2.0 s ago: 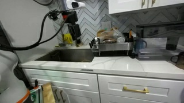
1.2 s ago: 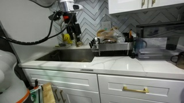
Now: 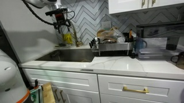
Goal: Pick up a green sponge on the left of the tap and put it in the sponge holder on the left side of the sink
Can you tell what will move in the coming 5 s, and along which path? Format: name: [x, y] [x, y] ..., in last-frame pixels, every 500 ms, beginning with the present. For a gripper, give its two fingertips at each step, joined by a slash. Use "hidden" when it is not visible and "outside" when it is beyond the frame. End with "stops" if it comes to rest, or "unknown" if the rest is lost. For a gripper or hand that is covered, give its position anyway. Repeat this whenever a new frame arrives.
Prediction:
gripper: [69, 31]/[61, 34] [70, 32]/[61, 34] [69, 31]/[61, 34] [66, 31]/[58, 33] [61, 33]/[53, 34] [62, 33]/[53, 34] [54, 35]/[46, 35] [50, 37]/[43, 38] [52, 37]/[45, 38] [56, 40]/[51, 41] [56, 39]/[51, 41]

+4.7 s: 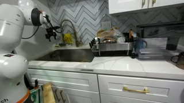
gripper: [56, 39]/[51, 41] [57, 39]/[53, 42] [60, 41]/[55, 44] [60, 41]/[56, 43] [59, 42]/[55, 44] [58, 43]/[53, 46] [58, 43]/[54, 45] [58, 43]/[54, 46] [60, 42]/[56, 46] [61, 41]/[58, 45] [62, 42]/[59, 45]

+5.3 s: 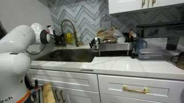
dark green sponge: [62, 45] [62, 45] [62, 45] [62, 45] [62, 44] [61, 42] [59, 40] [57, 39] [57, 39] [57, 40] [57, 41]
gripper: [62, 42]/[59, 46] [62, 43]/[60, 46] [63, 43]/[60, 46] [62, 45]/[61, 45] [62, 44]/[61, 45] [60, 41]/[60, 42] [58, 39]/[58, 39] [56, 39]/[55, 40] stops

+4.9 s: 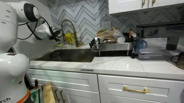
dark green sponge: [57, 41] [57, 42] [56, 44] [56, 45] [55, 46] [55, 48] [56, 49] hidden hidden hidden hidden
gripper: [55, 39]/[55, 39] [54, 38]/[53, 38] [51, 40]/[51, 41] [50, 42]/[50, 42] [50, 42]/[50, 42] [51, 45]/[50, 45] [52, 47]/[51, 47] [53, 46]/[52, 46] [53, 47]/[52, 47] [54, 48]/[53, 48] [55, 48]/[53, 48]

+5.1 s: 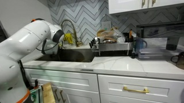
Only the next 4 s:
gripper: [55, 48]/[52, 49] [56, 47]/[51, 49] [57, 48]/[50, 50] [57, 48]/[51, 50] [55, 47]/[49, 48] [53, 48]/[46, 48] [52, 47]/[44, 47] [53, 45]/[45, 46] [54, 43]/[47, 44]

